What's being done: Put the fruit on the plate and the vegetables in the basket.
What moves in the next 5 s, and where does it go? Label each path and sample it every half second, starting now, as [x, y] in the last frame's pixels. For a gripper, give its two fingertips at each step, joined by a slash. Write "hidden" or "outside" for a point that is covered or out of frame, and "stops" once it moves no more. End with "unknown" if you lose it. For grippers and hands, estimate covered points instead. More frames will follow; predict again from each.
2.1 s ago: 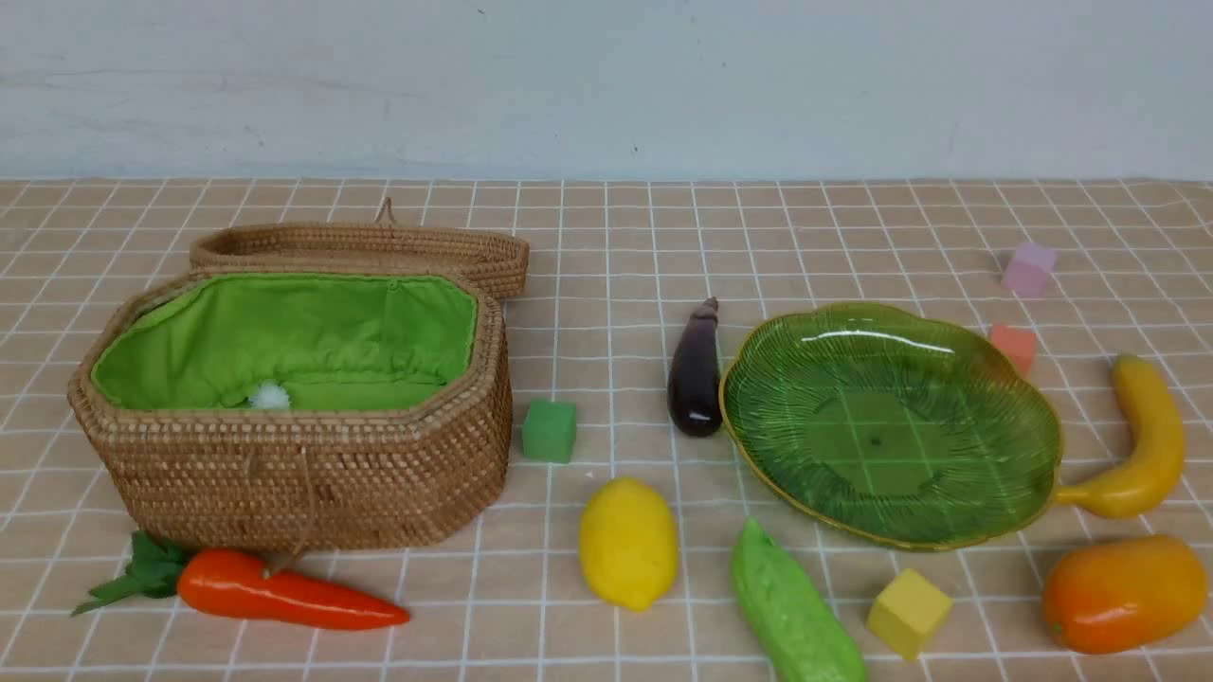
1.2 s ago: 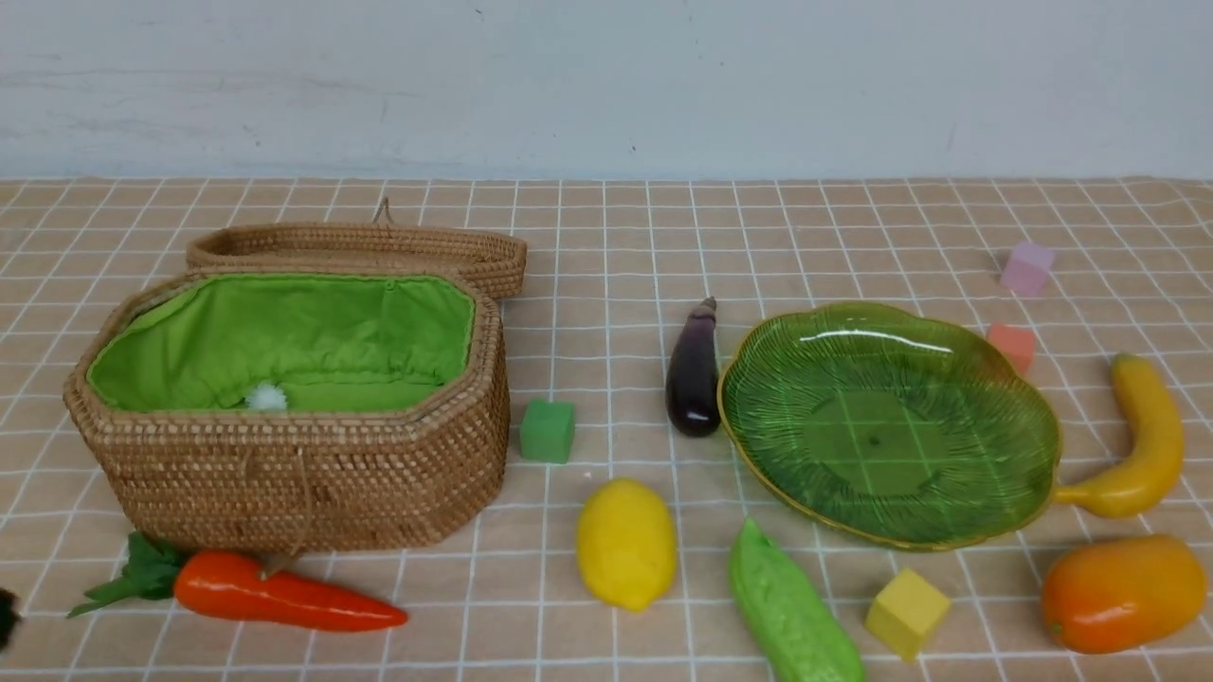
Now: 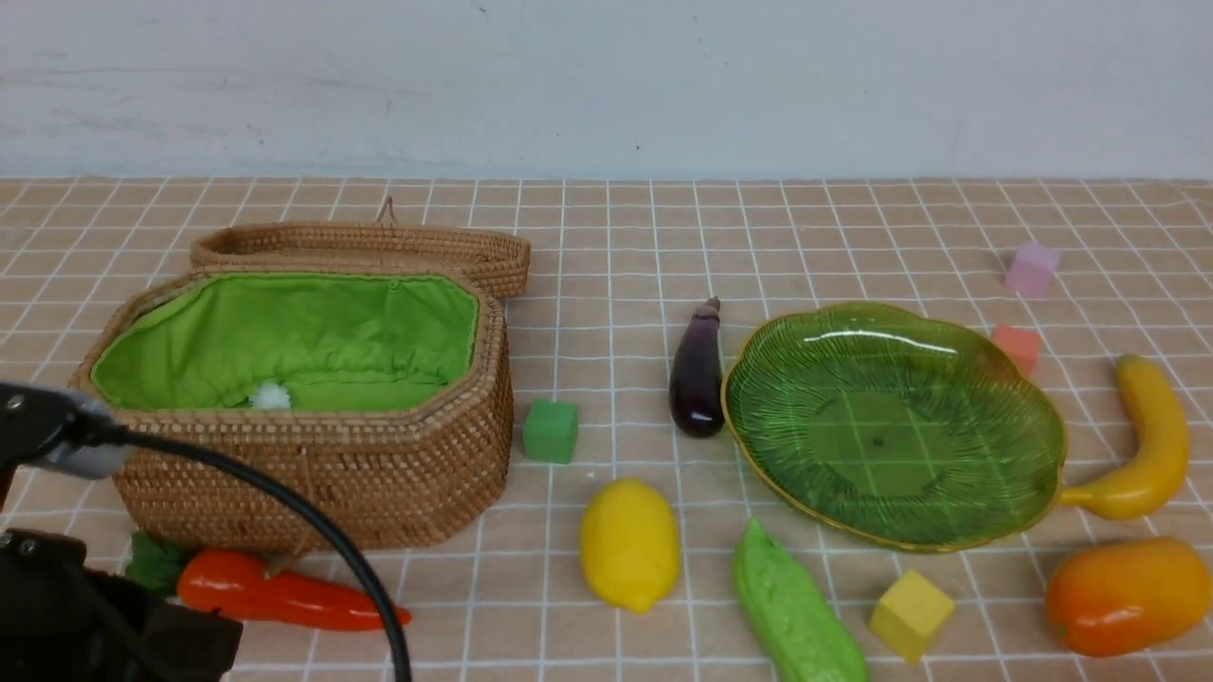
orange carrot with green leaves: [258, 589] [258, 589] [258, 589] [232, 616] [189, 522] [233, 343] [321, 387] hidden hidden hidden hidden
yellow lemon: [627, 544] [627, 544] [627, 544] [627, 544] [627, 544] [627, 544] [627, 544] [627, 542] [627, 540] [608, 523] [885, 388]
robot's left gripper: [221, 651]/[221, 651] [295, 666]/[295, 666] [338, 599]/[329, 674] [341, 605]/[321, 677] [250, 633]/[249, 675] [365, 248]/[375, 287] [338, 245]/[388, 340] [600, 536]/[644, 560] [595, 492]/[686, 533] [574, 485]/[655, 523] [868, 330]/[957, 367]

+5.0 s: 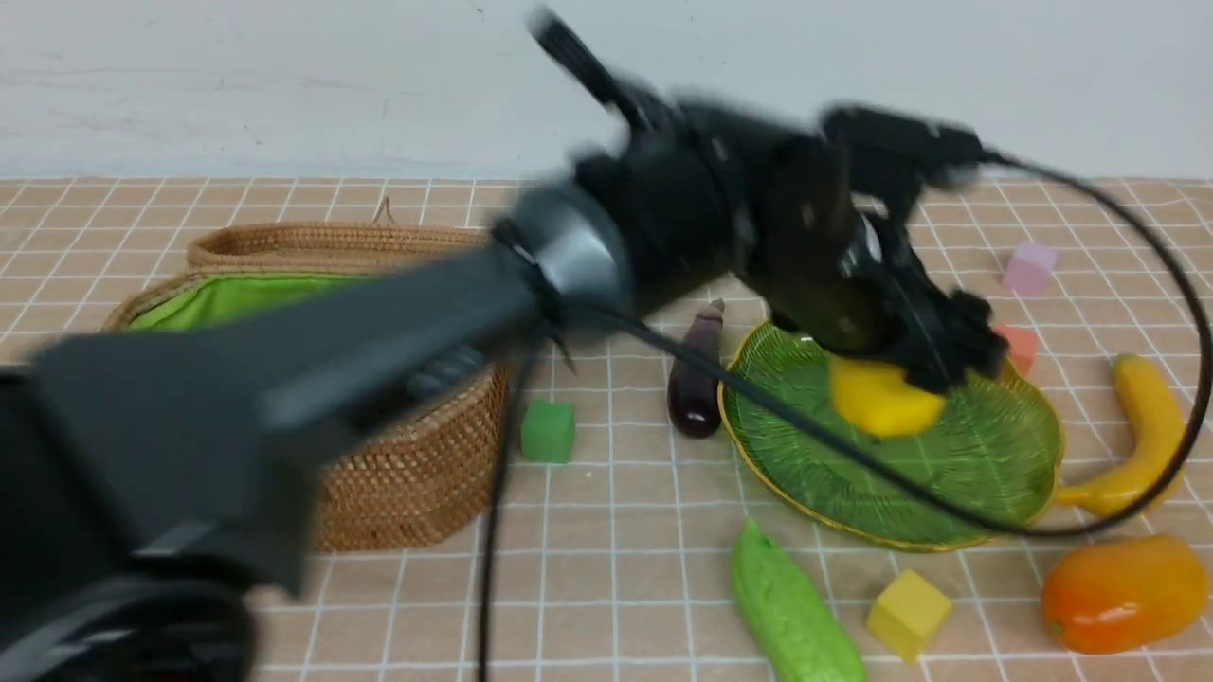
yellow lemon: [885, 388] [893, 415] [901, 441] [908, 462] stops
purple eggplant: [696, 371] [698, 372] [700, 373] [697, 372] [674, 369] [652, 365] [502, 337] [267, 292] [288, 383] stops
robot's left gripper: [868, 330]/[957, 367] [863, 373]/[954, 422] [709, 269]/[762, 282] [672, 306]/[730, 325] [666, 336]/[722, 356] [654, 358]/[693, 376] [568, 167]/[614, 197] [241, 251]/[257, 301] [251, 228]/[316, 293] [146, 374]/[146, 374] [142, 596]/[142, 596]
robot's right gripper: outside outside outside outside outside outside outside outside [1189, 510]/outside [838, 602]/[853, 593] [753, 619]/[822, 578]

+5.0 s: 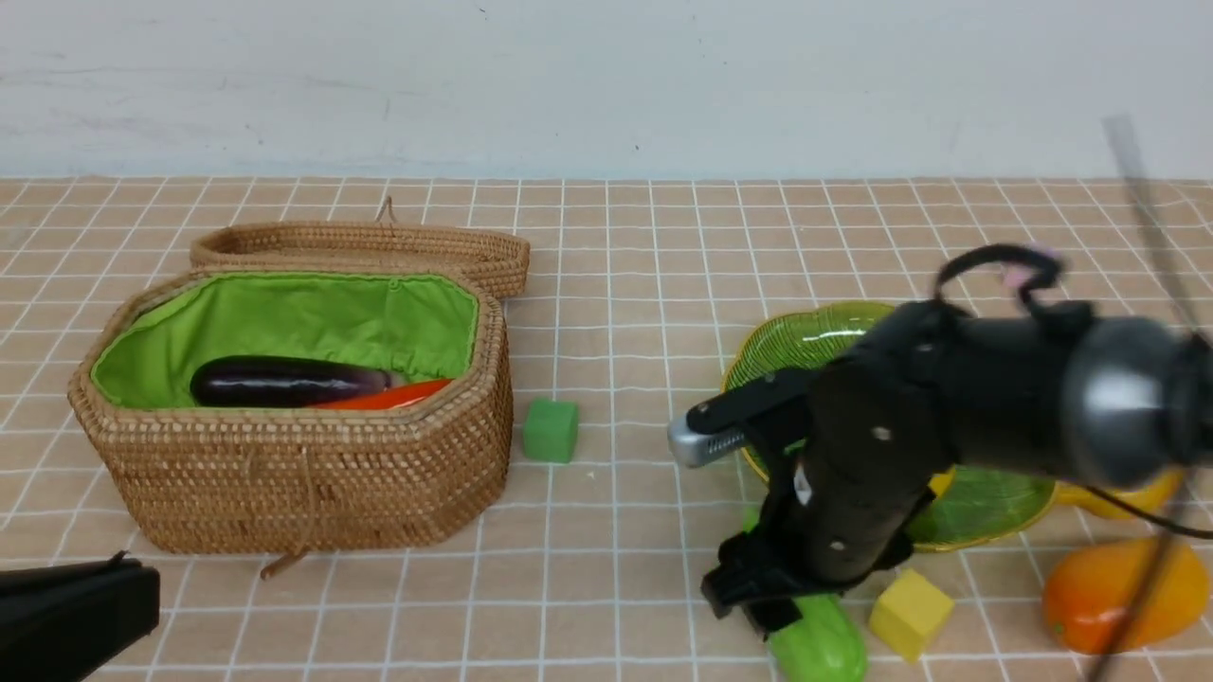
yellow lemon: [904, 460] [902, 460] [904, 462] [900, 460] [901, 461] [902, 462] [903, 462] [904, 462] [824, 440] [830, 436] [841, 426]
green bitter gourd: [798, 606] [663, 500] [265, 231] hidden hidden hidden hidden hidden hidden hidden hidden
orange mango: [1124, 593] [1124, 593] [1124, 593] [1124, 593] [1130, 601] [1136, 608] [1090, 531] [1012, 400] [930, 390] [936, 381] [914, 381]
yellow banana: [1143, 447] [1143, 447] hidden [1143, 447] [1143, 447] [1143, 447] [1143, 447] [1143, 447] [1143, 447] [1143, 447] [1160, 366]
robot's left gripper: [142, 596]/[142, 596] [104, 556]/[104, 556] [46, 500]/[46, 500] [162, 580]/[162, 580] [232, 673]/[232, 673] outside [229, 680]/[229, 680] [228, 596]/[228, 596] [230, 607]/[230, 608] stops
robot's right gripper: [753, 619]/[822, 578] [614, 545]/[670, 507] [251, 271]/[304, 204] [549, 135]/[585, 103] [1184, 370]/[1211, 372] [1089, 552]/[1196, 613] [1078, 600]/[1176, 643] [946, 355]/[1028, 377] [1076, 335]/[1172, 348] [1101, 451]/[1181, 478] [1141, 379]/[1192, 395]

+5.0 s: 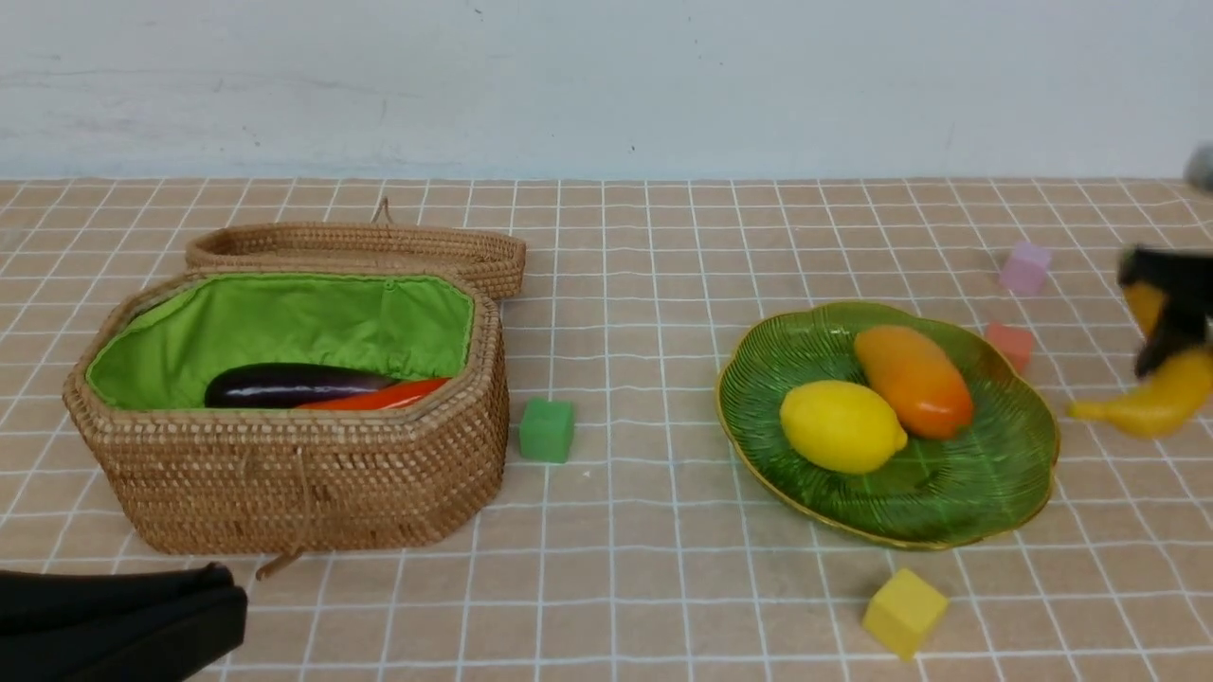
yellow banana: [1160, 366] [980, 439] [954, 460] stops
robot's left gripper: [231, 608]/[233, 613] [238, 626]/[241, 633] [140, 577]/[140, 577] [113, 604]/[113, 604] [116, 607]/[117, 607] [117, 608]/[118, 608] [116, 607]/[119, 610] [115, 607]/[119, 610] [9, 648]/[9, 648] outside outside
robot's right gripper: [1141, 379]/[1192, 395] [959, 403]/[1039, 437] [1180, 461]/outside outside outside outside outside stops

